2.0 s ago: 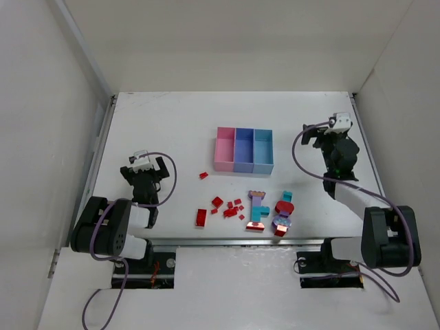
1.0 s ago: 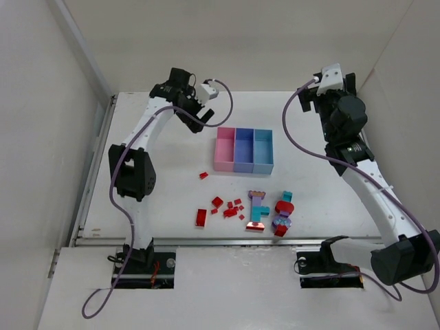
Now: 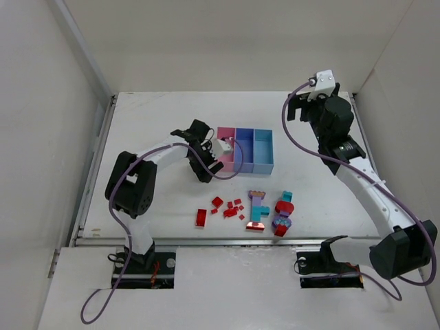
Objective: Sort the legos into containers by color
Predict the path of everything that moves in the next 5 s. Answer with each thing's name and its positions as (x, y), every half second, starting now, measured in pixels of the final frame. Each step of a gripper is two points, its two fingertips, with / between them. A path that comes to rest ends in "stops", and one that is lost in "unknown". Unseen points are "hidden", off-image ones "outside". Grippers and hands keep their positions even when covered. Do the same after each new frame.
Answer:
small red brick: hidden hidden (197, 167) (228, 128) (226, 147) hidden (226, 147) stops
square red brick: (217, 202) (217, 202) (217, 202) (217, 202) (217, 202) (217, 202) (217, 202) hidden hidden (224, 150) (228, 157)
robot's left gripper: (203, 168)/(209, 181) (201, 173)/(204, 180) (195, 167)/(197, 169) (225, 128)/(227, 130) (221, 130)/(228, 139) (206, 171)/(209, 185) (221, 187)/(223, 202) (219, 195)/(221, 206) (220, 185)/(222, 193) (225, 125)/(230, 131) (218, 130)/(230, 143)
robot's right gripper: (289, 98)/(316, 92) (290, 101)/(317, 95) (290, 101)/(316, 96) (276, 106)/(300, 101) (276, 106)/(301, 100) (271, 109)/(296, 102) (258, 134)/(282, 125) (269, 138)/(294, 131) (269, 139)/(294, 132) (264, 138)/(288, 131) (263, 138)/(288, 130)

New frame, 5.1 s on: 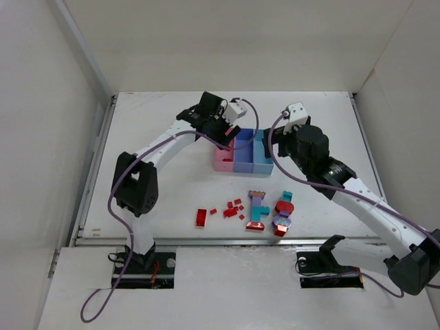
long red brick: (201, 217) (201, 217) (200, 217) (195, 215) (192, 197) (208, 144) (222, 144) (225, 152) stops
robot's left gripper: (217, 130)/(229, 144) (199, 189)/(205, 206) (201, 204)/(208, 220) (200, 210)/(203, 217) (197, 186)/(201, 192) (213, 133)/(215, 139) (224, 128)/(227, 132) (221, 126)/(231, 142) (163, 84)/(185, 103) (200, 190)/(199, 216) (214, 196)/(214, 215)
robot's right gripper: (263, 138)/(287, 130) (267, 135)/(292, 130) (273, 145)/(297, 148) (285, 145)/(309, 149) (278, 139)/(303, 142) (267, 129)/(292, 129) (257, 129)/(282, 126) (258, 124)/(283, 121) (270, 126)/(296, 124) (273, 138)/(299, 137) (275, 142)/(301, 142)

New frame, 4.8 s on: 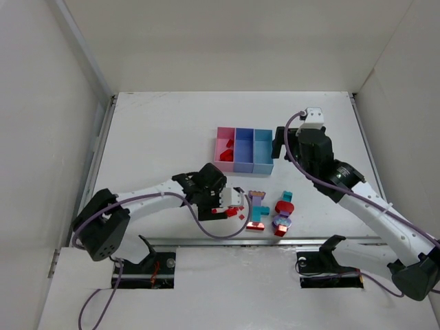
irregular red lego piece: (230, 212) (230, 212) (230, 212) (230, 212) (230, 212) (230, 212) (230, 212) (230, 213) (224, 208) (219, 165) (222, 141)
robot's left gripper: (212, 192)/(212, 216) (218, 204)/(218, 208) (216, 179)/(216, 182) (225, 144)/(226, 146) (219, 138)/(229, 153) (196, 132)/(208, 145) (169, 150)/(183, 160) (167, 153)/(182, 161) (168, 154)/(182, 162) (171, 157)/(184, 167) (172, 154)/(185, 163)
robot's right gripper: (274, 141)/(299, 140) (277, 141)/(303, 142) (278, 142)/(305, 142) (275, 146)/(300, 143) (260, 156)/(282, 145) (246, 175)/(260, 160) (231, 210)/(233, 201) (227, 216)/(228, 211) (222, 209)/(222, 208) (224, 153)/(225, 152) (224, 133)/(225, 133)

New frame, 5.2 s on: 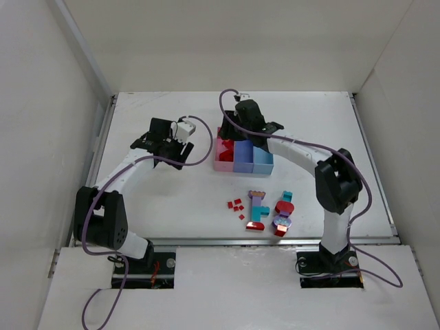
robot's left gripper: (171, 154)/(184, 162) (172, 154)/(185, 162) (177, 153)/(190, 161) (174, 154)/(187, 161) (170, 157)/(184, 164) (170, 157)/(183, 164) (167, 157)/(183, 160) (162, 157)/(178, 157) stops
robot's right gripper: (219, 133)/(229, 134) (214, 148)/(229, 138) (227, 207)/(236, 196) (225, 205)/(231, 200) (227, 205)/(231, 202) (226, 198)/(227, 197) (214, 164)/(216, 163) (226, 146)/(227, 145) (219, 156)/(236, 147) (230, 209)/(240, 201) (231, 204)/(238, 200)

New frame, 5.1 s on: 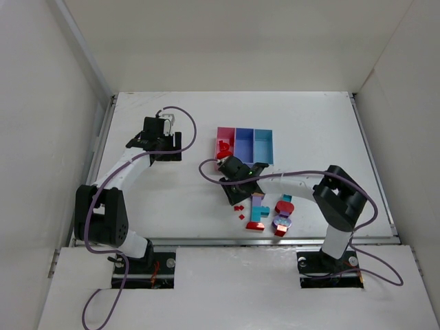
robot's right gripper: (231, 202)/(237, 199) (232, 201)/(242, 196) (232, 200)/(240, 196) (232, 192)/(234, 191) (214, 142)/(217, 142) (211, 144)/(232, 137) (209, 143)/(229, 133) (227, 191)/(242, 179) (230, 211)/(239, 203) (232, 209)/(236, 206) (231, 205)/(233, 203)

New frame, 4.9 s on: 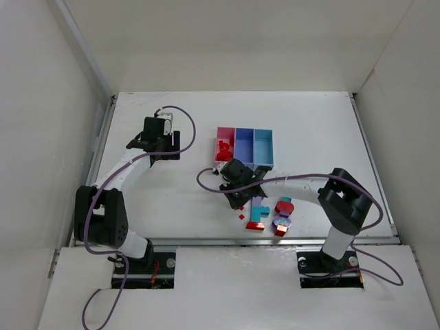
tiny red square tile: (241, 208) (241, 208) (241, 208) (241, 208) (241, 208) (241, 208) hidden (193, 288) (171, 306) stops
robot's right gripper: (232, 207)/(234, 205) (225, 190)/(228, 189) (219, 138)/(221, 137) (214, 146)/(230, 138) (223, 204)/(232, 193) (236, 210)/(245, 201) (241, 206)/(241, 206) (232, 193)/(232, 193) (234, 196)/(235, 195) (237, 205)/(240, 202) (236, 211)/(246, 203)

